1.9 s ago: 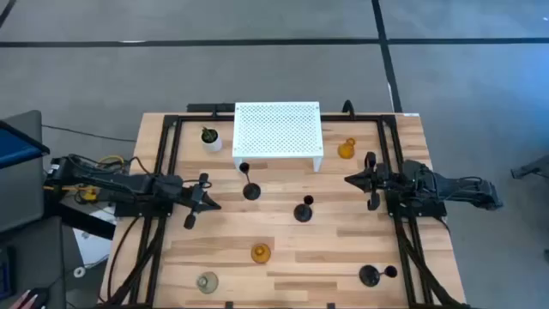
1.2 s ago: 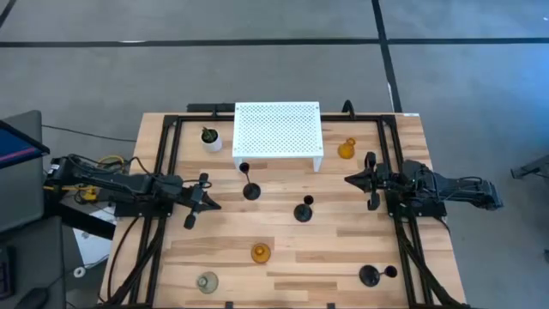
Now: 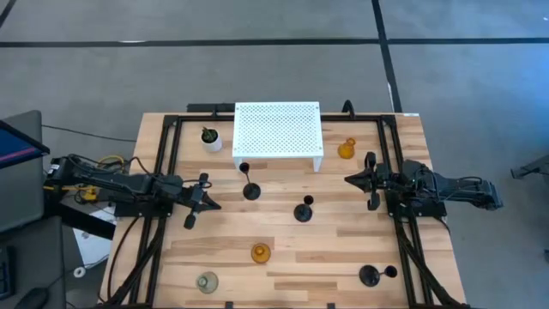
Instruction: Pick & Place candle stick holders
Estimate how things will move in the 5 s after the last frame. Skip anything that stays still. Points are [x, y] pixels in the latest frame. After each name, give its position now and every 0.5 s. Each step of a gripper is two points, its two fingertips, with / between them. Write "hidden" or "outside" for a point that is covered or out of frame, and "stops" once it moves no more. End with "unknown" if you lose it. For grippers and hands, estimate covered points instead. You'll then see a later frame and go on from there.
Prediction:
robot's left gripper: [221, 208]/[221, 209] [221, 208]/[221, 209] [221, 208]/[221, 209] [221, 208]/[221, 208] [221, 208]/[221, 208] [222, 207]/[222, 208] [223, 207]/[222, 207] [223, 206]/[223, 206] [224, 205]/[223, 205] [228, 195]/[228, 195] [230, 200]/[230, 200]

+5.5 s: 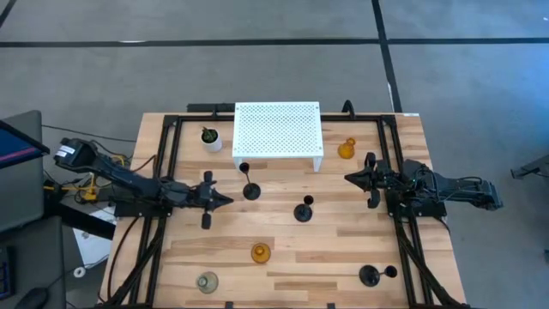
black candlestick holder: [249, 182] [249, 182] [249, 182] [249, 182] [249, 182] [249, 182] [249, 182] [249, 185] [244, 182] [248, 173] [242, 126]
robot's left gripper: [233, 201]/[233, 201] [242, 195]/[242, 195] [242, 189]/[242, 191] [242, 182]/[244, 189] [245, 175]/[249, 186] [253, 174]/[257, 184] [255, 177]/[257, 182] [256, 183]/[256, 184] [251, 179]/[251, 180] [254, 169]/[254, 170] [247, 119]/[248, 120]

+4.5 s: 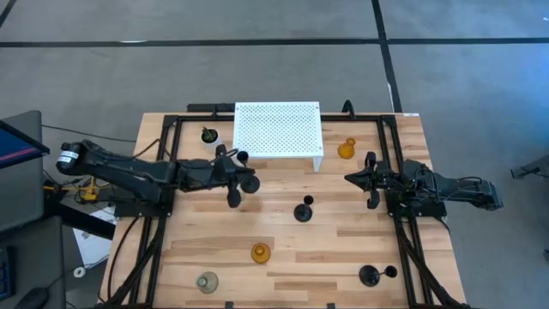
black candlestick holder: [248, 173] [242, 126] [247, 100] [252, 93] [253, 94] stops
robot's left gripper: [254, 169]/[254, 170] [247, 119]/[248, 120] [255, 98]/[255, 99] [257, 93]/[258, 93] [257, 92]/[258, 93] [257, 94]/[258, 96] [256, 93]/[259, 96] [254, 90]/[260, 97] [249, 92]/[253, 101] [229, 97]/[234, 106] [234, 130]/[235, 134]

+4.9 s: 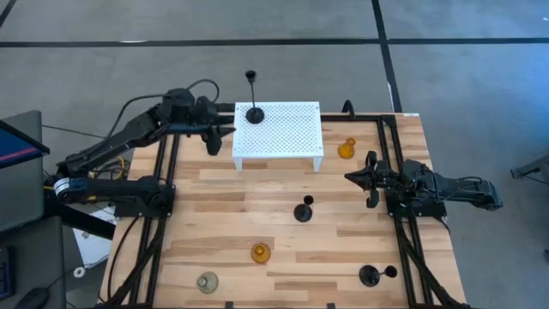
robot's left gripper: [233, 124]/[235, 130] [244, 150]/[244, 150] [250, 169]/[250, 169] [248, 185]/[248, 185] stops
robot's right gripper: [344, 175]/[344, 175] [344, 175]/[344, 175] [344, 174]/[344, 174] [344, 174]/[344, 174] [344, 175]/[344, 175] [350, 173]/[350, 173] [362, 168]/[362, 168] [372, 165]/[372, 165] [372, 174]/[372, 174] [370, 203]/[370, 203] [376, 231]/[376, 231]

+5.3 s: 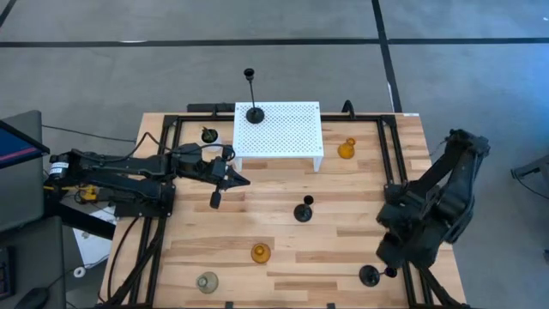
black candlestick holder: [377, 275] [377, 275] [377, 275] [377, 275] [377, 275] [377, 275] [376, 270] [375, 264] [364, 256] [331, 239] [304, 215]
robot's left gripper: [249, 182]/[249, 183] [249, 182]/[249, 183] [249, 182]/[249, 183] [251, 184]/[251, 184] [251, 184]/[251, 184] [251, 184]/[251, 184] [251, 184]/[251, 184] [251, 184]/[251, 184] [251, 186]/[251, 186] [256, 195]/[256, 195] [269, 192]/[269, 192]
robot's right gripper: [382, 245]/[382, 245] [395, 265]/[395, 265] [397, 269]/[397, 269] [391, 267]/[393, 264] [393, 270]/[398, 264] [389, 274]/[393, 269] [390, 273]/[391, 273] [384, 263]/[384, 263] [374, 251]/[374, 251] [349, 234]/[349, 234] [324, 209]/[324, 209]

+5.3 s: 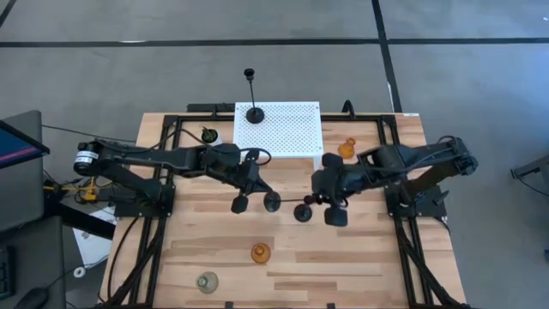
black candlestick holder: [288, 201] [280, 185] [274, 186] [276, 187] [278, 188] [279, 189] stops
robot's left gripper: [271, 190]/[271, 190] [272, 191]/[272, 191] [274, 193]/[274, 193] [278, 190]/[278, 191] [283, 184]/[281, 193] [287, 185]/[285, 195] [286, 188]/[285, 192] [285, 190]/[285, 191] [285, 190]/[285, 190] [285, 189]/[285, 190] [288, 185]/[288, 185]
robot's right gripper: [314, 197]/[314, 197] [300, 181]/[300, 181] [295, 184]/[295, 183] [297, 184]/[297, 184] [301, 185]/[301, 184] [298, 187]/[298, 187] [300, 187]/[300, 187] [300, 187]/[300, 186] [301, 188]/[300, 186] [309, 187]/[309, 183] [328, 179]/[328, 179]

